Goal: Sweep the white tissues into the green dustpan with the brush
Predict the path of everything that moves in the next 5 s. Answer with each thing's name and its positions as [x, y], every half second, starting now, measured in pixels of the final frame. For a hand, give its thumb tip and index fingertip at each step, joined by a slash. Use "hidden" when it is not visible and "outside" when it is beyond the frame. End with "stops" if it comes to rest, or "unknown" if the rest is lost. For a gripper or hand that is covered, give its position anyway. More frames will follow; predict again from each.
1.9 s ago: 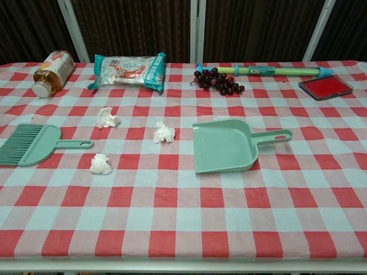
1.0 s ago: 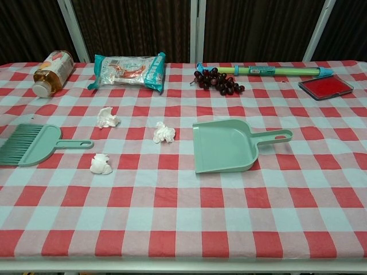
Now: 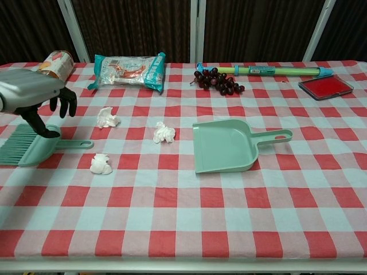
green hand brush: [39, 145] [39, 145] [39, 145] [39, 144] [36, 137] [24, 117] [15, 119] [15, 122] [15, 119] [27, 108] [65, 107]
green dustpan: [231, 146] [231, 146] [231, 146] [231, 146] [231, 146] [231, 146] [231, 146] [231, 146] [229, 142] [229, 128] [221, 133]
left robot hand: [59, 135]/[72, 115] [68, 149]/[81, 131] [66, 152]/[77, 136] [70, 150]/[78, 136] [69, 134]/[74, 121] [55, 113]/[60, 98] [45, 114]/[50, 99] [45, 117]/[50, 102] [45, 114]/[50, 99] [53, 100]/[56, 85] [87, 96]/[87, 84]
right robot hand: outside outside outside outside outside outside [295, 143]/[276, 121] [282, 144]/[268, 127] [274, 141]/[263, 127] [274, 124]/[264, 111] [265, 126]/[254, 114]

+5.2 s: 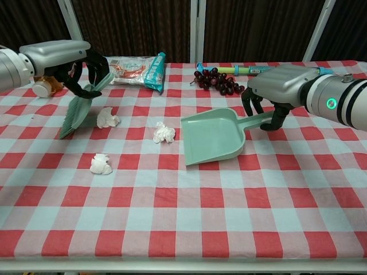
green hand brush: [81, 107] [113, 108] [141, 105] [144, 100] [120, 98] [83, 117] [93, 129] [128, 121] [145, 107] [142, 92] [85, 103]
green dustpan: [218, 135] [205, 136] [190, 131] [182, 135] [182, 140] [182, 148] [178, 150] [173, 148] [173, 144] [182, 136] [201, 133]
crumpled white tissue: [107, 118] [114, 119] [149, 124] [166, 129] [171, 138] [170, 146] [167, 147] [162, 145] [166, 139] [179, 130] [195, 127]
crumpled white tissue: [164, 133] [162, 132] [165, 131] [181, 140] [184, 150] [185, 158] [182, 159] [177, 158] [181, 153] [193, 145] [212, 141]
crumpled white tissue: [101, 164] [101, 164] [101, 164] [101, 164] [101, 164] [101, 164] [108, 164] [132, 162] [159, 158] [175, 150] [195, 147]
left robot hand: [101, 94]/[99, 83] [130, 92]/[129, 80] [153, 82]/[152, 71] [154, 73]/[153, 61] [128, 69]/[126, 58] [93, 92]/[89, 81] [105, 104]/[101, 94] [139, 95]/[133, 85] [154, 80]/[149, 69] [151, 62]/[144, 52] [102, 84]/[100, 72]
right robot hand: [261, 127]/[251, 115] [247, 130]/[237, 118] [232, 128]/[224, 115] [224, 131]/[215, 118] [223, 133]/[214, 121] [225, 140]/[215, 127] [222, 142]/[212, 129] [216, 142]/[206, 129] [216, 139]/[207, 126] [225, 134]/[216, 121] [244, 133]/[231, 111]

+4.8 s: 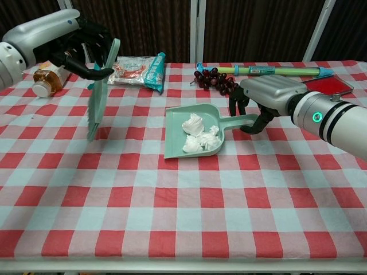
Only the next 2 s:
green hand brush: [100, 94] [62, 117] [80, 136] [84, 140] [84, 140]
green dustpan: [200, 130] [204, 138] stops
crumpled white tissue: [193, 124] [197, 132] stops
crumpled white tissue: [193, 144] [198, 151] stops
left robot hand: [113, 70]/[108, 60] [87, 105]/[88, 92] [88, 105]/[105, 73] outside outside
right robot hand: [241, 128]/[233, 116] [249, 140]/[228, 105] [272, 115]/[251, 73] [343, 87]/[331, 40] outside

